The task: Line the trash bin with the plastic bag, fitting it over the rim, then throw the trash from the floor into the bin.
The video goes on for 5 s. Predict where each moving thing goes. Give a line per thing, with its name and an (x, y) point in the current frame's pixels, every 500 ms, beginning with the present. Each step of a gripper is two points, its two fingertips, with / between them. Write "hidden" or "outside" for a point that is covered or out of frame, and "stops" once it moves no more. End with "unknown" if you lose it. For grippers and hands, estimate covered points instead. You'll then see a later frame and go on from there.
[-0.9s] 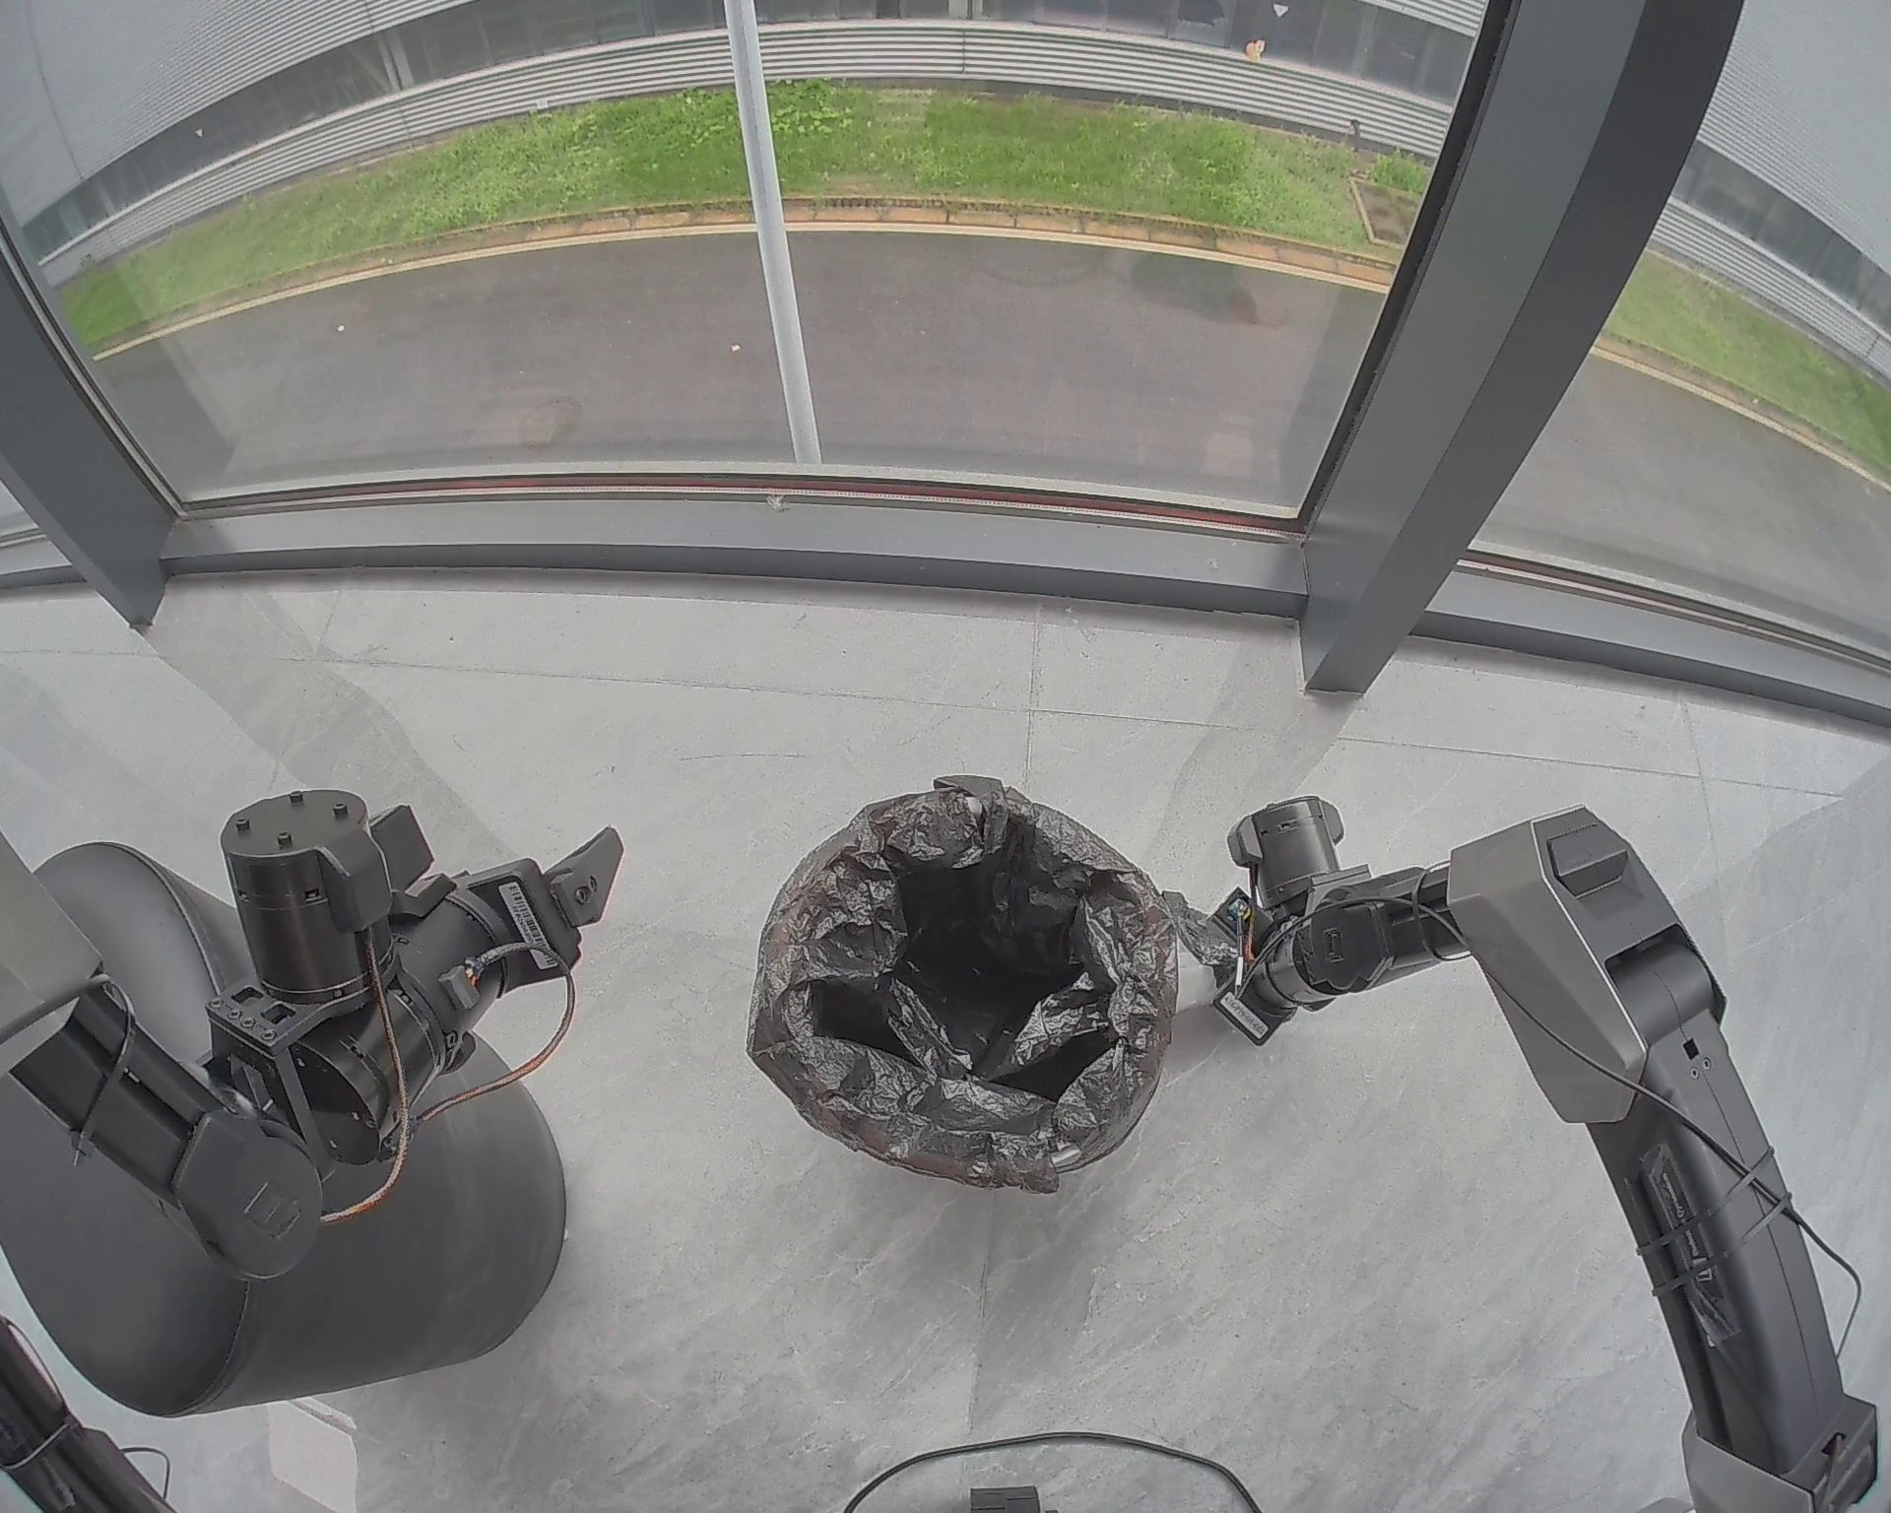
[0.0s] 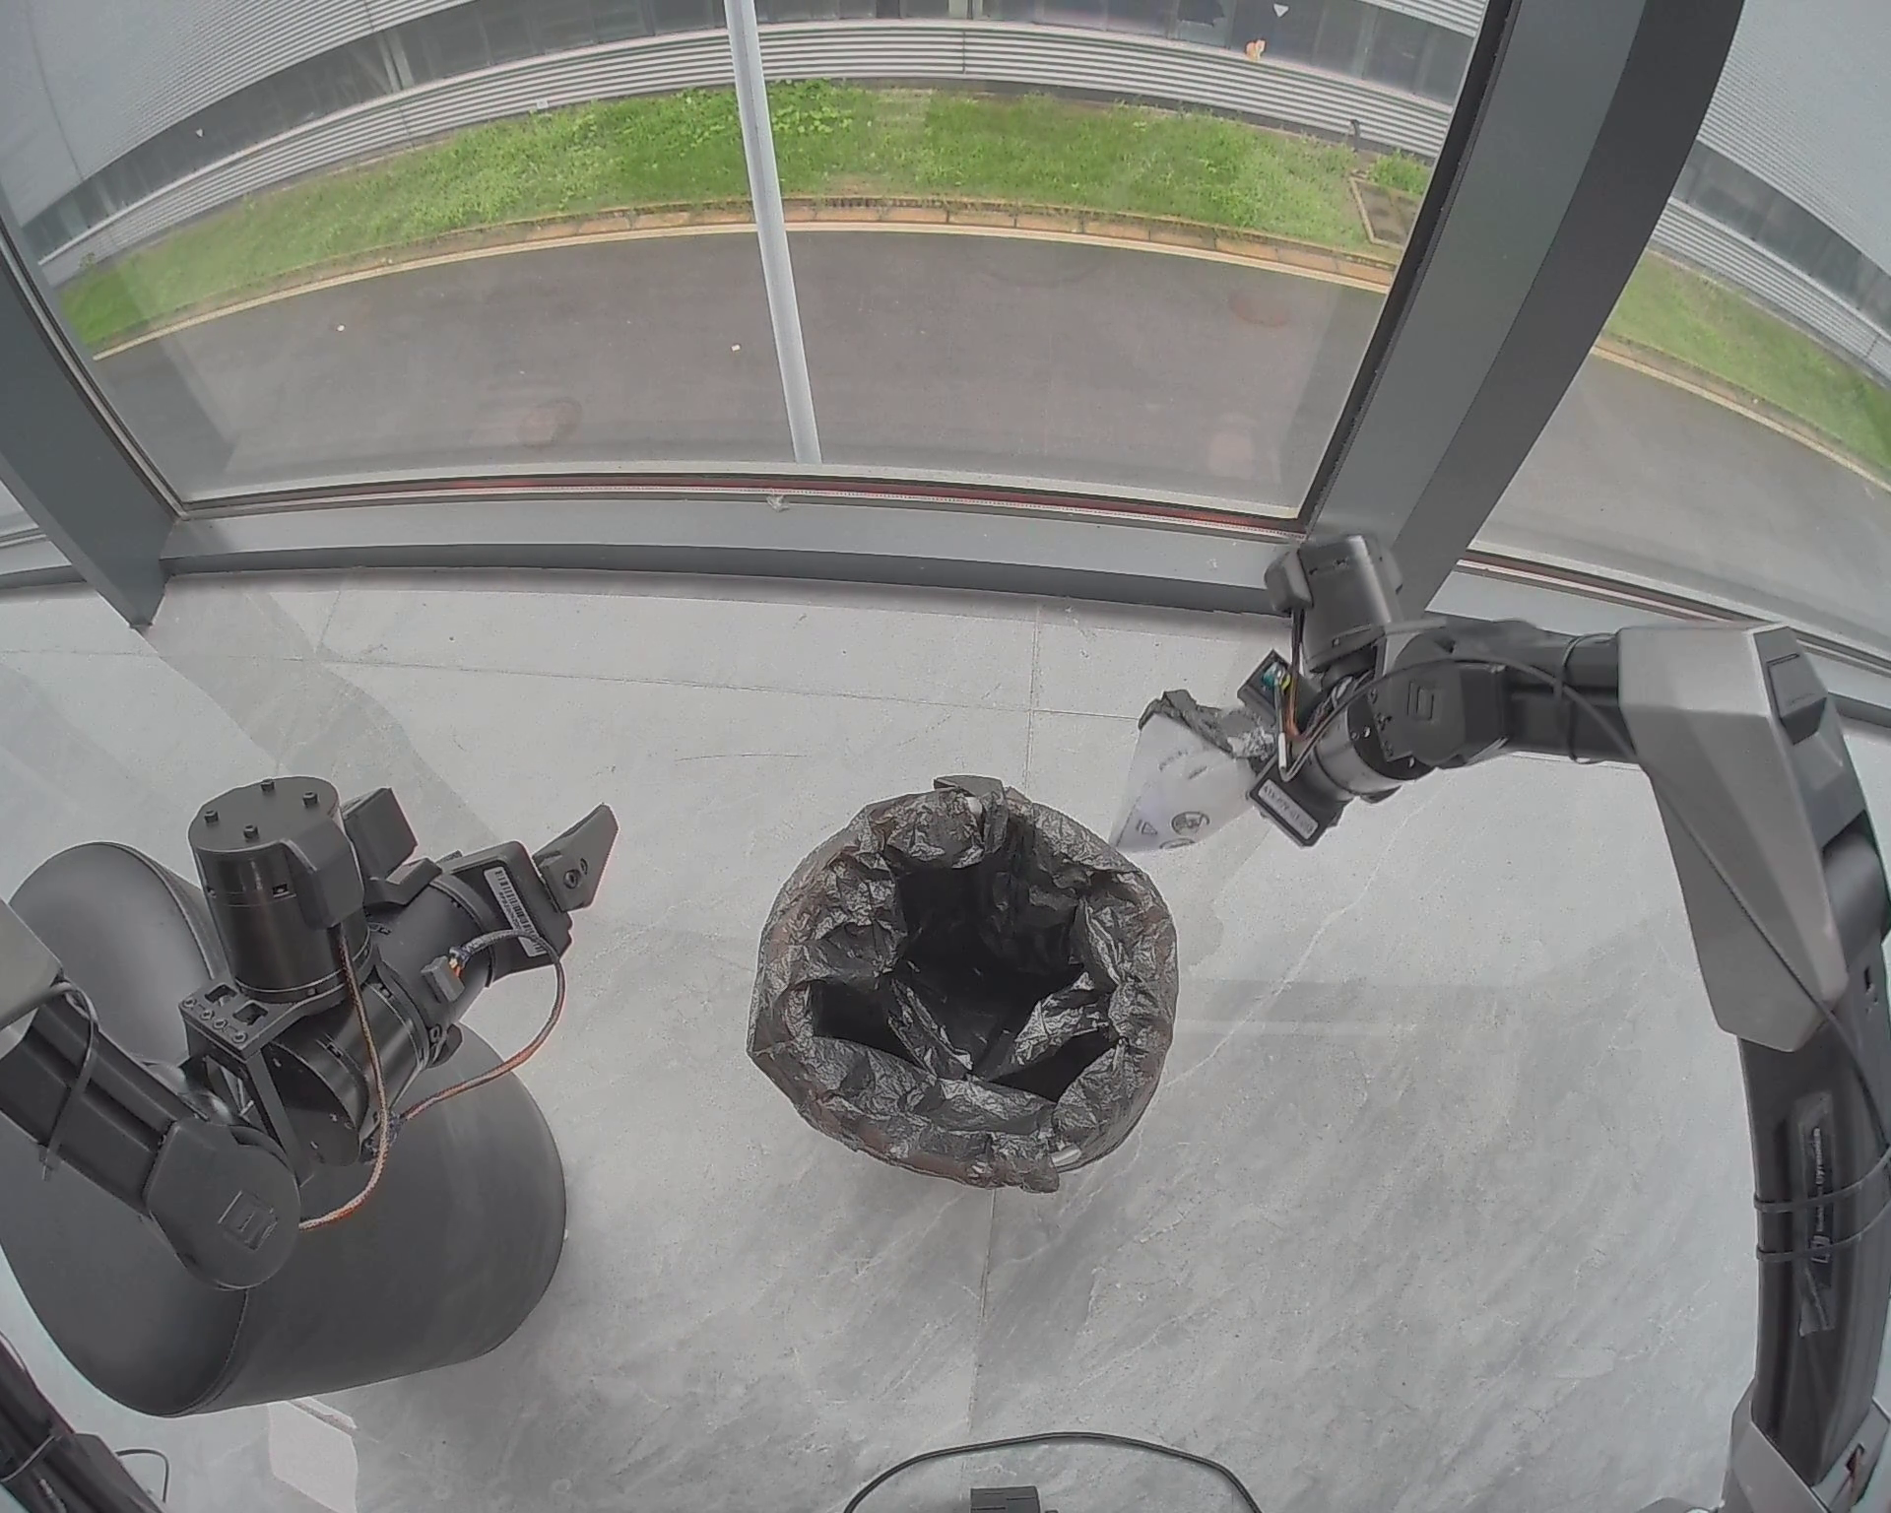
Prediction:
white plastic package: (1188, 774) (1117, 618) (1047, 768) (978, 919) (900, 902) (895, 952) (891, 958) (895, 976) (932, 993) stops
robot's left gripper: (473, 866)/(611, 824) (460, 848)/(598, 803) (452, 834)/(590, 787) (453, 838)/(591, 792) (462, 852)/(601, 809) (466, 857)/(604, 814) (472, 861)/(611, 820) (477, 868)/(617, 829) (485, 882)/(624, 845) (488, 885)/(627, 847) (438, 826)/(589, 801)
robot's right gripper: (1297, 774)/(1301, 769) (1251, 620)/(1256, 614) (1151, 791)/(1155, 783) (1131, 914)/(1137, 908) (1042, 929)/(1049, 924) (1028, 985)/(1056, 970) (931, 1007)/(1081, 935) (853, 983)/(997, 921) (923, 1006)/(1054, 955) (928, 937)/(1069, 883) (1169, 989)/(1322, 895)

